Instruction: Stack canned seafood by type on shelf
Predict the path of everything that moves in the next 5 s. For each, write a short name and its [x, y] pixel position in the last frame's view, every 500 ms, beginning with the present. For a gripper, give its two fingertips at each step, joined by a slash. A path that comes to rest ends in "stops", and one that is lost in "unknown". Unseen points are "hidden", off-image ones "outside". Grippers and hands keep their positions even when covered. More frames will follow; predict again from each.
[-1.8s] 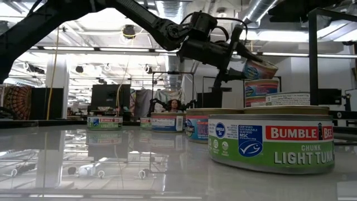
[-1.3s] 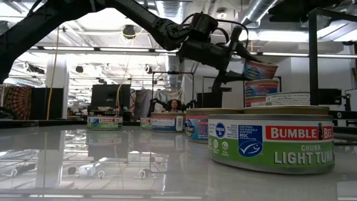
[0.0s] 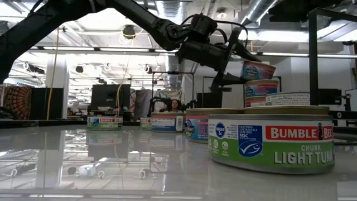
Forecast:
robot's left gripper: [251, 83]/[261, 64] [253, 82]/[263, 60] [252, 83]/[261, 60] [252, 82]/[261, 61] [249, 83]/[257, 63] [241, 83]/[250, 67] [235, 76]/[245, 67] [217, 62]/[225, 60] [167, 87]/[165, 91] [161, 101]/[148, 119] [162, 116]/[156, 126]
robot's right gripper: [269, 12]/[270, 19] [270, 17]/[271, 24] [263, 47]/[266, 50] [260, 70]/[264, 70] [266, 68]/[268, 69] [267, 69]/[269, 70] [264, 64]/[265, 65] [267, 47]/[271, 50] [267, 37]/[271, 41] [263, 27]/[268, 32] [263, 25]/[268, 31]

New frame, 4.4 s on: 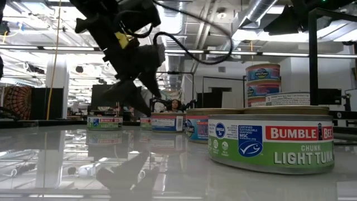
pink and blue Wild Planet can: [168, 122] [170, 121] [172, 121] [169, 116] [166, 113] [162, 113] [163, 113] [163, 114] [162, 114] [190, 76] [213, 63]
robot's left gripper: [159, 98]/[150, 114] [163, 115]/[154, 128] [160, 121]/[159, 122] [158, 124]/[158, 124] [179, 79]/[175, 81] [183, 80]/[171, 88] [181, 98]/[166, 105] [171, 111]/[150, 114] [164, 111]/[150, 112] [185, 80]/[179, 78] [233, 46]/[237, 34]
robot's right gripper: [264, 30]/[269, 34] [263, 25]/[268, 31] [263, 27]/[269, 33] [264, 30]/[269, 36] [264, 31]/[270, 36] [261, 34]/[267, 39] [258, 32]/[264, 38] [258, 33]/[264, 38] [258, 33]/[264, 38] [265, 28]/[271, 34] [272, 32]/[278, 38]

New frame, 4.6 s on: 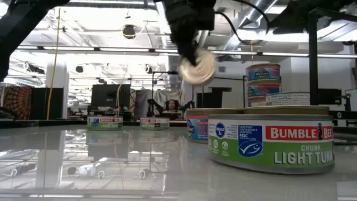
pink and blue Wild Planet can: [197, 67] [216, 62] [236, 57] [255, 52] [260, 53] [264, 53] [265, 54] [263, 55] [260, 55] stops
robot's left gripper: [195, 72]/[193, 68] [237, 43]/[241, 31] [256, 45]/[261, 30] [254, 52]/[260, 40] [262, 55]/[268, 41] [262, 60]/[268, 46] [262, 62]/[270, 42] [257, 64]/[262, 43] [254, 67]/[259, 47] stops
robot's right gripper: [267, 26]/[273, 34] [272, 31]/[278, 38] [273, 31]/[279, 38] [274, 30]/[280, 36] [273, 29]/[279, 36] [274, 29]/[280, 36] [274, 30]/[280, 37] [274, 31]/[280, 38] [274, 31]/[280, 38] [271, 33]/[276, 39] [264, 47]/[267, 50]

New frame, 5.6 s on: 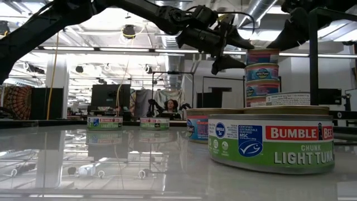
robot's left gripper: [248, 67]/[254, 50] [241, 69]/[248, 55] [231, 51]/[239, 44] [226, 51]/[232, 47] [222, 56]/[226, 54] [208, 65]/[212, 64] [182, 90]/[174, 98] [194, 97]/[185, 105] [196, 121]/[186, 132] [187, 130]/[187, 130] [162, 117]/[162, 117]
robot's right gripper: [267, 52]/[270, 55] [267, 52]/[270, 55] [267, 52]/[270, 55] [265, 45]/[267, 50] [266, 37]/[270, 43] [275, 26]/[279, 34] [270, 25]/[274, 34] [265, 32]/[270, 40] stops

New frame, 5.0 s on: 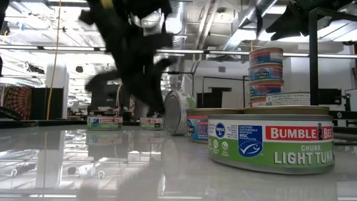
green Bumble Bee tuna can: [180, 113] [178, 113] [176, 115] [167, 126] [167, 126] [167, 126] [163, 125] [147, 113] [142, 112] [150, 112] [158, 112]
robot's left gripper: [162, 117]/[162, 117] [181, 67]/[172, 71] [185, 95]/[166, 98] [181, 98]/[162, 99] [148, 112]/[129, 113] [144, 125]/[139, 127] [134, 129]/[134, 129] [134, 135]/[134, 135] [140, 96]/[140, 96] [178, 76]/[173, 73] [169, 100]/[155, 100]

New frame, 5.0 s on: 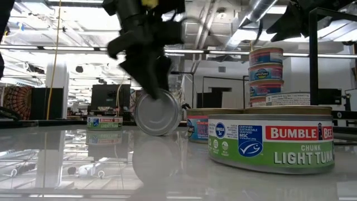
green Bumble Bee tuna can: [158, 112] [168, 101] [204, 74] [259, 50] [278, 58] [283, 58] [295, 58] [296, 75] [294, 78] [293, 81] [286, 83]
robot's left gripper: [169, 100]/[155, 100] [159, 108]/[153, 108] [203, 77]/[204, 72] [254, 56]/[259, 44] [271, 62]/[275, 48] [274, 62]/[280, 48] [287, 64]/[292, 49] [284, 82]/[292, 68] [283, 87]/[293, 68] [278, 91]/[292, 67] [270, 95]/[284, 74]
robot's right gripper: [267, 32]/[271, 40] [267, 32]/[271, 40] [272, 34]/[275, 41] [280, 27]/[283, 36] stops

